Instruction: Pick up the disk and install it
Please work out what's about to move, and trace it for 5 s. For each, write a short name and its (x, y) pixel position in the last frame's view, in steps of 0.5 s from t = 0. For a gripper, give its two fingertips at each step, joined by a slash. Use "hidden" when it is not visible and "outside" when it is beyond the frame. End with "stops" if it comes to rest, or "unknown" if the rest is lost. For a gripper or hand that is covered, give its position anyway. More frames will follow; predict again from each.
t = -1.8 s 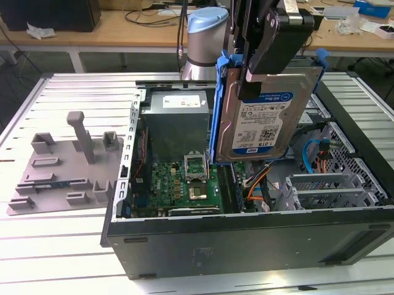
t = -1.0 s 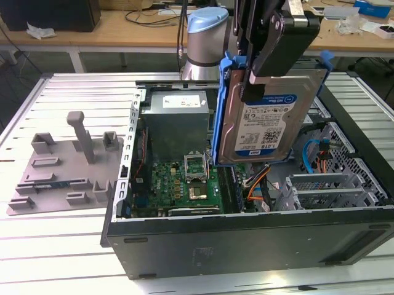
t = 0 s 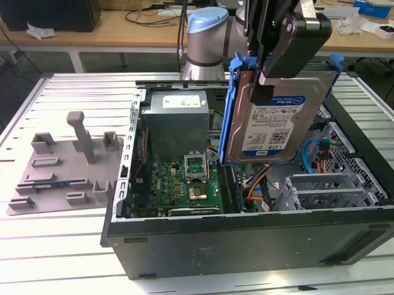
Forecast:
hard disk in blue caddy: (275, 112) (282, 112) (287, 112) (293, 112) (306, 112) (319, 113) (334, 113) (348, 114) (354, 114) stops
gripper: (253, 83)/(259, 97) (260, 83)/(267, 97) (265, 83)/(272, 98) (272, 84)/(278, 98) (288, 84)/(295, 98) (300, 84)/(308, 99) (317, 85)/(327, 99) (337, 85)/(348, 100) (347, 86)/(358, 100) stops

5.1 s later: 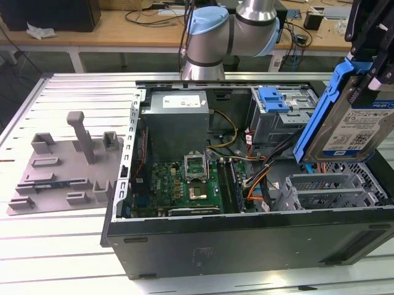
hard disk in blue caddy: (356, 114) (358, 114) (359, 114) (360, 115) (361, 116) (361, 118) (361, 120) (360, 122) (360, 123) stops
gripper: (347, 86)/(358, 100) (349, 86)/(360, 100) (350, 86)/(362, 100) (351, 87)/(362, 102) (351, 88)/(362, 103) (351, 90)/(363, 105) (351, 92)/(363, 107) (350, 94)/(362, 109) (349, 96)/(361, 111) (347, 98)/(359, 113) (347, 100)/(359, 115)

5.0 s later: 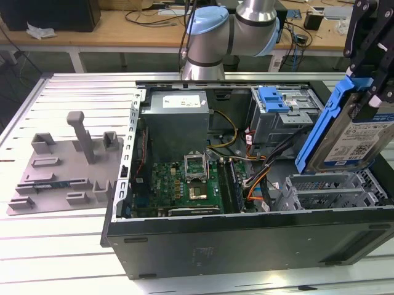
hard disk in blue caddy: (358, 126) (358, 128) (358, 130) (358, 131) (358, 132) (357, 132) (356, 133) (355, 134) stops
gripper: (347, 100)/(359, 115) (347, 102)/(358, 117) (346, 104)/(358, 119) (346, 104)/(358, 120) (346, 105)/(357, 120) (345, 106)/(356, 121) (345, 108)/(355, 123) (342, 109)/(352, 124) stops

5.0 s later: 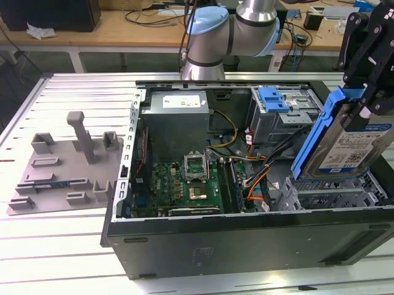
hard disk in blue caddy: (353, 135) (353, 136) (353, 138) (353, 139) (353, 140) (353, 142) (352, 143) (352, 145) (351, 147) (350, 151) (348, 154)
gripper: (341, 109)/(351, 124) (342, 110)/(352, 125) (342, 112)/(353, 127) (342, 113)/(353, 128) (342, 114)/(352, 129) (341, 116)/(351, 131) (341, 117)/(350, 133) (340, 119)/(350, 134) (339, 122)/(349, 137) (338, 125)/(348, 140) (337, 128)/(346, 143)

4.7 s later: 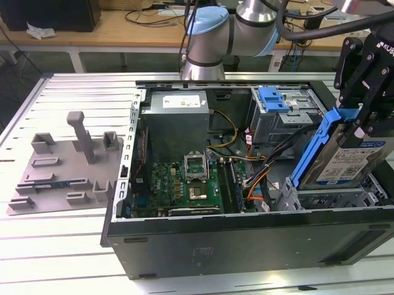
hard disk in blue caddy: (349, 152) (348, 155) (346, 158) (344, 161) (342, 165) (339, 170) (324, 188) (319, 193) stops
gripper: (337, 126)/(347, 142) (336, 129)/(346, 144) (334, 133)/(344, 148) (333, 137)/(342, 152) (331, 142)/(340, 157) (330, 145)/(339, 160) (329, 142)/(342, 166) stops

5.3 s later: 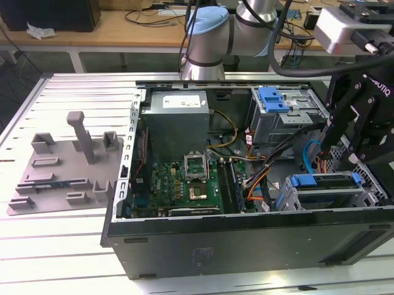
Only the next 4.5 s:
gripper: (329, 143)/(343, 166) (325, 137)/(338, 158) (320, 129)/(333, 148) (320, 130)/(334, 147) (325, 131)/(341, 146) (335, 132)/(352, 147) (347, 133)/(366, 147) (346, 128)/(365, 140) (343, 120)/(361, 131) (349, 120)/(366, 131)

